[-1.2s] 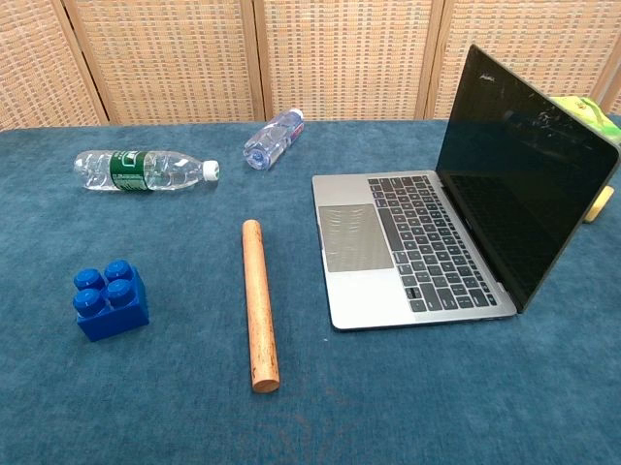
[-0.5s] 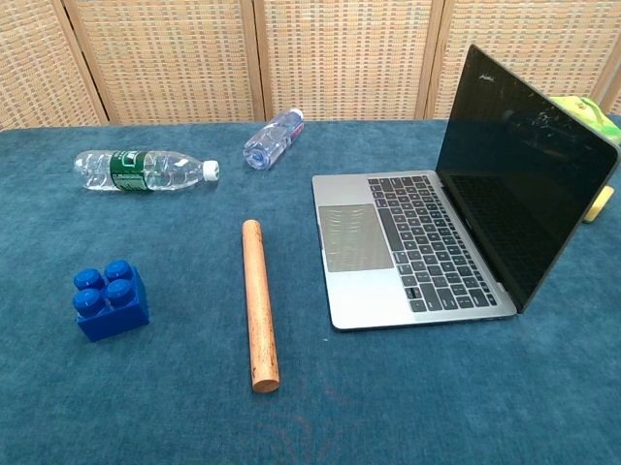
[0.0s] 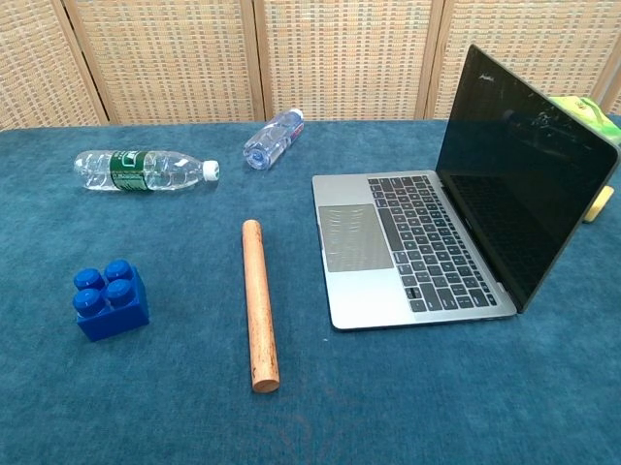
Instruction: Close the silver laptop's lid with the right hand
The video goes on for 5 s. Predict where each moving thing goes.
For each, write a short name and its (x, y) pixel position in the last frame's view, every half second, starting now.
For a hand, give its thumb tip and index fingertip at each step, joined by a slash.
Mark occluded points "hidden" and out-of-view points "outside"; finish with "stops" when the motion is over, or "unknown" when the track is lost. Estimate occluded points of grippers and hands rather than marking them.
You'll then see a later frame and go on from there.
silver laptop: (464, 209) (464, 209) (464, 209) (464, 209) (464, 209) (464, 209) (464, 209) (464, 209) (460, 210) (447, 213) (426, 221)
right black and white robot hand: outside outside outside outside outside outside outside outside (619, 156)/(576, 126) (615, 150)/(538, 123) (598, 158)/(499, 138)

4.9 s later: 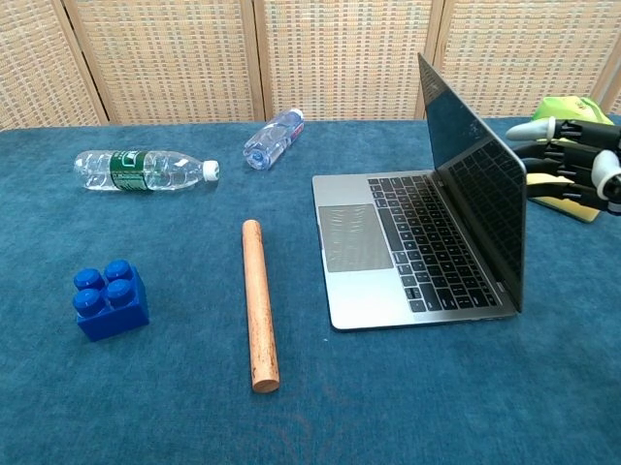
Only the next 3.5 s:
silver laptop: (430, 219) (409, 231) (405, 235) (404, 236) (403, 244) (403, 249) stops
right black and white robot hand: (605, 155)/(506, 134) (566, 171)/(468, 153) (510, 197)/(417, 181) (470, 228)/(386, 216) (444, 255)/(366, 244) (436, 270)/(359, 260) (453, 264)/(376, 252) (503, 242)/(426, 224)

